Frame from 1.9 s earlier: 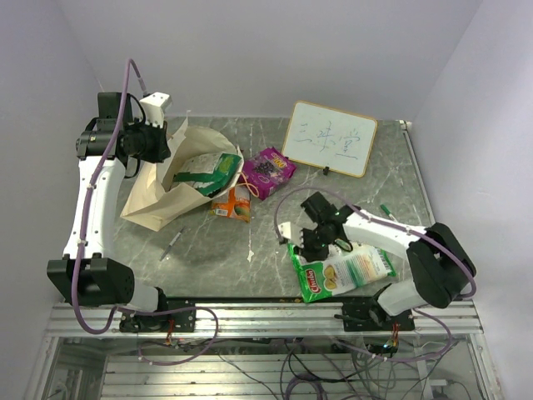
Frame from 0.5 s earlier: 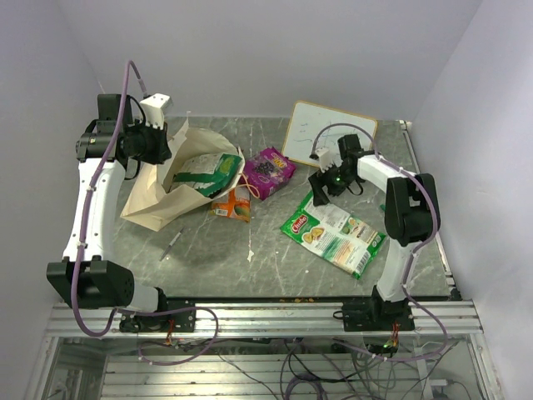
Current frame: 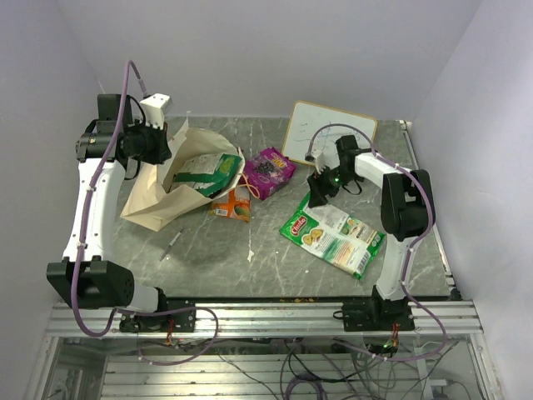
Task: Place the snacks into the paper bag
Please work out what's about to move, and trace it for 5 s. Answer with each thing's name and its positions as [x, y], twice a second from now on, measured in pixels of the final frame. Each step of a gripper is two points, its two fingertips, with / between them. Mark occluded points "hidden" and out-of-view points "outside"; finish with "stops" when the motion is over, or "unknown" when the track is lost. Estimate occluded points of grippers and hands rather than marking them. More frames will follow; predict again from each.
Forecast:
green and white Chuba chips bag: [332, 235] [331, 242] [326, 227] [313, 198] [294, 162] [256, 134] [221, 128] [193, 139] [192, 153] [196, 159] [203, 163]
robot's right gripper: [309, 207]/[315, 199] [309, 209]/[309, 209] [314, 198]/[314, 198] [316, 166]/[316, 166] [307, 135]/[307, 135] [279, 90]/[279, 90] [231, 88]/[231, 88] [202, 101]/[202, 101] [199, 122]/[199, 122] [218, 130]/[218, 130] [232, 145]/[232, 145]

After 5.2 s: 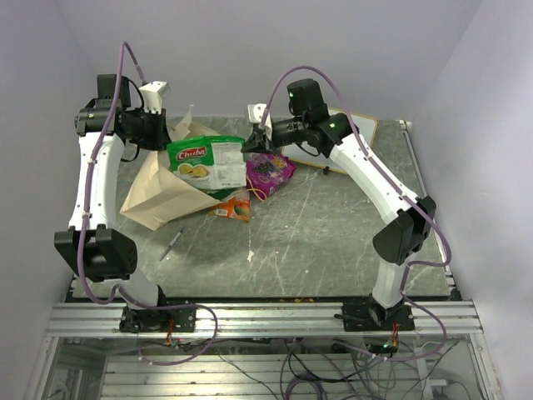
green and white Chuba chips bag: [207, 166] [220, 168] [216, 173] [202, 177] [202, 177] [202, 177] [202, 177] [202, 177] [200, 174] [196, 169] [194, 168]
robot's right gripper: [241, 151]/[241, 151] [258, 160]/[258, 160] [262, 179]/[262, 178] [260, 188]/[262, 174] [248, 176]/[250, 170] [235, 176]/[236, 173] [233, 173]/[234, 170] [247, 170]/[249, 167] [240, 185]/[241, 181] [228, 178]/[229, 175] [216, 171]/[218, 168]

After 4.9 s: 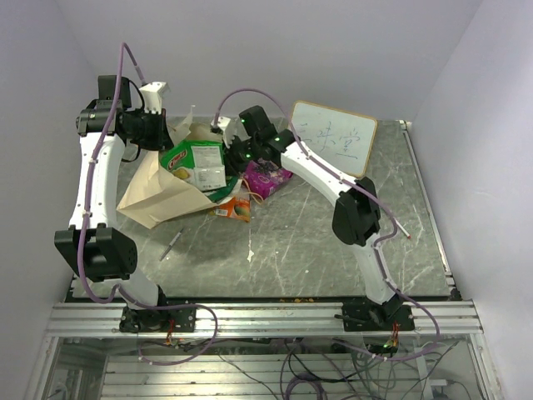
green and white Chuba chips bag: [194, 168] [193, 168] [193, 168] [193, 168] [195, 171] [199, 176] [203, 175] [204, 172] [214, 170] [216, 171] [219, 170]
robot's right gripper: [218, 174]/[220, 171] [224, 155]/[228, 146] [232, 140]/[239, 116] [212, 151]/[216, 132] [211, 151]/[211, 151] [233, 167]/[233, 167] [251, 178]/[251, 178] [248, 159]/[248, 159] [257, 149]/[257, 149] [265, 147]/[264, 142] [289, 148]/[297, 133]

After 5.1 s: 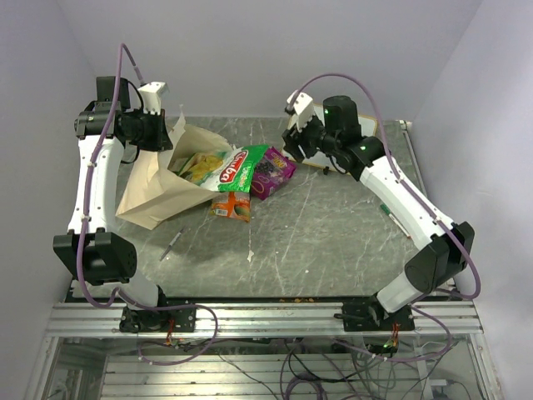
green and white Chuba chips bag: [220, 169] [220, 170] [219, 169] [214, 166] [199, 164] [205, 164] [209, 171] stops
robot's right gripper: [283, 148]/[295, 134] [258, 153]/[277, 153] [243, 169]/[258, 172] [226, 154]/[226, 154] [189, 151]/[189, 151] [207, 150]/[207, 150] [225, 169]/[226, 169] [225, 175]/[235, 173] [249, 170]/[261, 162] [254, 180]/[265, 179] [242, 191]/[249, 190]

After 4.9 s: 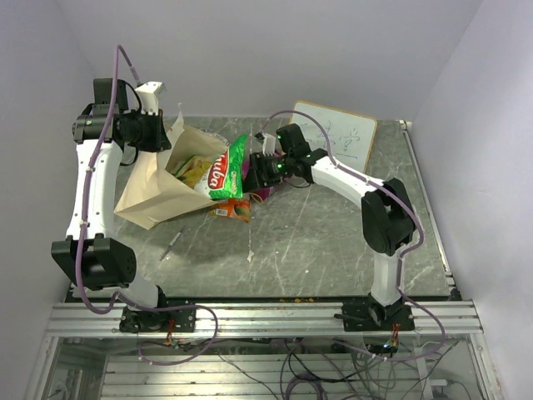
green and white Chuba chips bag: [212, 173] [212, 173] [198, 168] [233, 166] [268, 164] [317, 181] [309, 183] [299, 181] [317, 182] stops
paper bag: [173, 177] [173, 177] [181, 172] [233, 168] [286, 163] [331, 192] [327, 190] [320, 188] [334, 191] stops
dark green snack bag: hidden hidden [218, 170] [256, 168] [295, 166] [340, 179] [330, 179] [317, 178] [330, 179] stops
brown snack bag: hidden hidden hidden hidden [312, 164] [352, 174] [348, 178] [342, 174] [358, 183] stops
robot's left gripper: [169, 146]/[169, 146] [169, 146]/[169, 146] [155, 140]/[156, 140] [169, 125]/[169, 125] [265, 138]/[266, 138] [315, 165]/[316, 165] [303, 165]/[317, 167] [280, 139]/[302, 147] [243, 131]/[269, 140] [237, 137]/[263, 146] [233, 137]/[259, 144]
robot's right gripper: [241, 191]/[250, 189] [244, 197]/[249, 196] [241, 160]/[241, 160] [270, 118]/[270, 118] [332, 128]/[332, 128] [373, 139]/[373, 139] [363, 138]/[364, 138] [358, 130]/[359, 129] [364, 135]/[381, 127] [377, 148]/[404, 141] [377, 161]/[401, 157]

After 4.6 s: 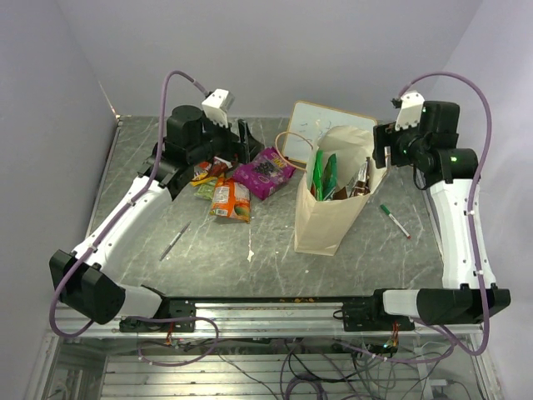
green and white Chuba chips bag: [318, 182] [318, 182] [318, 182] [317, 181] [317, 178] [320, 174] [317, 173] [312, 171] [322, 174] [319, 174] [316, 175]
paper bag: [336, 192] [336, 192] [336, 192] [336, 191] [339, 187] [342, 182] [341, 181] [340, 177] [347, 175] [345, 175] [342, 176]
purple snack bag: [265, 173] [265, 173] [265, 173] [265, 173] [265, 173] [265, 173] [265, 173] [265, 173] [266, 174] [271, 173] [256, 147]
dark green snack bag: [331, 179] [331, 179] [331, 179] [330, 179] [330, 175] [332, 172] [330, 171] [328, 168] [336, 170] [333, 172] [331, 172]
brown snack bag: [359, 184] [359, 184] [359, 184] [359, 182] [359, 177] [361, 172] [360, 170] [360, 162] [363, 166] [359, 167] [357, 167]
robot's left gripper: [236, 137]/[262, 145] [233, 137]/[259, 144] [232, 135]/[257, 142] [231, 136]/[256, 142] [225, 140]/[251, 147] [213, 157]/[238, 166] [221, 166]/[242, 175] [234, 169]/[251, 176] [244, 173]/[253, 176] [253, 171]/[253, 171] [244, 142]/[245, 143]
robot's right gripper: [375, 154]/[401, 148] [377, 159]/[398, 156] [378, 148]/[385, 147] [380, 156]/[382, 156] [380, 146]/[380, 146] [380, 141]/[380, 141] [374, 139]/[374, 139] [375, 127]/[375, 127] [365, 128]/[365, 128] stops

